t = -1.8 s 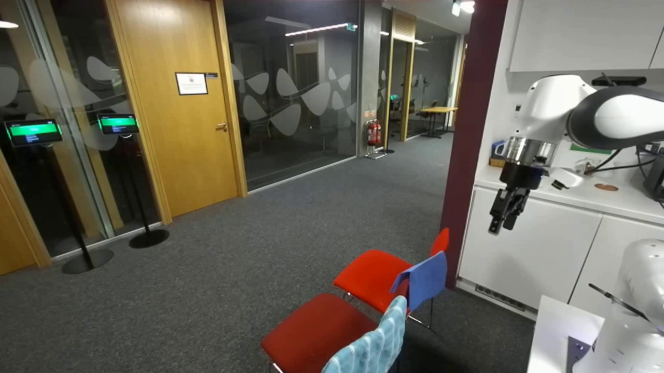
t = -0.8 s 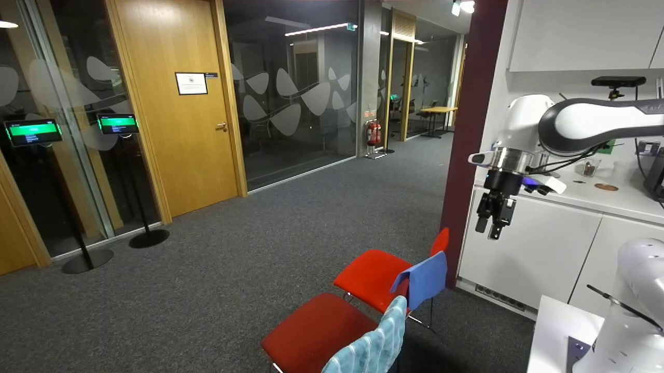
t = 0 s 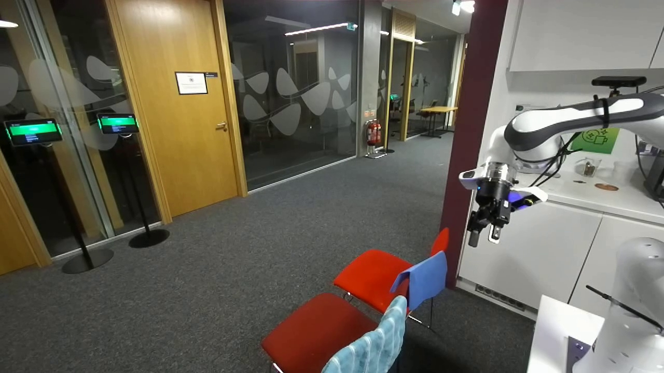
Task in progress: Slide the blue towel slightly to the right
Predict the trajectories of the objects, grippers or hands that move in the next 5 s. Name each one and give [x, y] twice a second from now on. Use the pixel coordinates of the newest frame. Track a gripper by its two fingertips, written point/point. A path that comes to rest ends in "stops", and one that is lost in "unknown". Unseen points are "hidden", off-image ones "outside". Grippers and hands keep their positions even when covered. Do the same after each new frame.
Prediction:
gripper: [472, 246]/[491, 243] [469, 245]/[486, 241] [470, 257]/[488, 254] [471, 277]/[488, 271] [453, 279]/[464, 269] [446, 286]/[453, 275] [439, 288]/[442, 276] [437, 288]/[440, 277] [436, 297]/[438, 285] [435, 307]/[435, 296] [426, 308]/[425, 297]

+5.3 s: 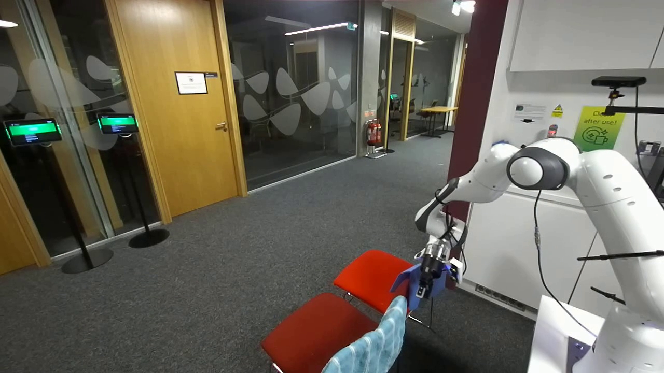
gripper: [422, 308]/[420, 299] [422, 309]/[419, 299] [422, 309]/[419, 300] [420, 308]/[418, 299] [415, 303]/[415, 296] [408, 300]/[409, 293] stops

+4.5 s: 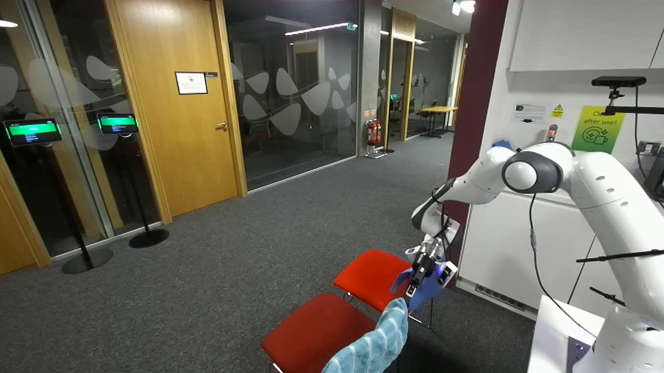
light blue patterned towel: [375, 346] [375, 346] [375, 346] [376, 345] [377, 343] [378, 342] stops
gripper: [406, 303]/[409, 297] [406, 302]/[407, 301] [407, 301]/[407, 301] [409, 299]/[409, 299] [411, 296]/[411, 296] [413, 294]/[413, 294] [414, 292]/[414, 292] [414, 292]/[414, 292] [415, 290]/[415, 290] [419, 282]/[419, 282] [419, 282]/[421, 279]

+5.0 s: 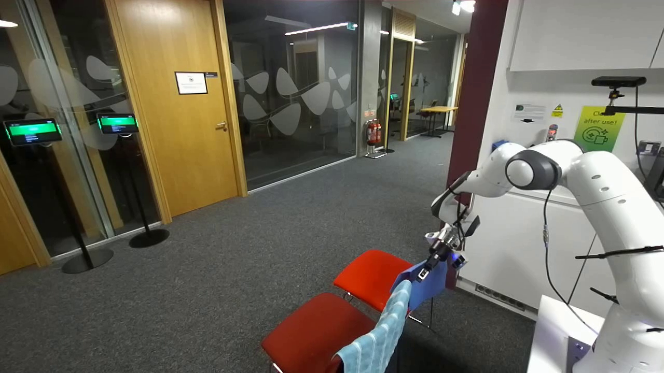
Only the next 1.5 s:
gripper: [419, 282]/[421, 279] [426, 275]/[430, 271] [449, 262]/[454, 259] [462, 259]/[467, 257]

